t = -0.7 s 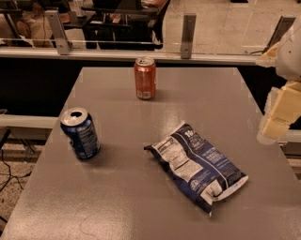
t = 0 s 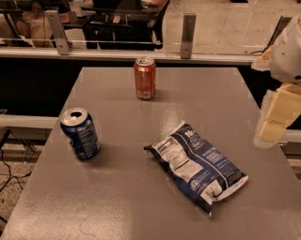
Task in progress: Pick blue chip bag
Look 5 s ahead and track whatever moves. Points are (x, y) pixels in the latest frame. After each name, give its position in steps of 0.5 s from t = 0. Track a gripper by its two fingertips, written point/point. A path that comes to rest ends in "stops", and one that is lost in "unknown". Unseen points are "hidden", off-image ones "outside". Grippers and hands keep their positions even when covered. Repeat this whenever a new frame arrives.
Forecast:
blue chip bag: (196, 165) (196, 165) (196, 165) (196, 165) (196, 165) (195, 159) (196, 153) (197, 147) (199, 140) (202, 126) (198, 114)
robot gripper: (262, 144)/(254, 67) (243, 170)/(234, 88) (224, 192)/(218, 107) (208, 208)/(205, 122) (204, 212)/(202, 129) (203, 201)/(204, 142) (205, 184)/(207, 143) (208, 164)/(211, 139) (212, 144)/(214, 134) (220, 127)/(223, 116) (222, 113)/(225, 100)

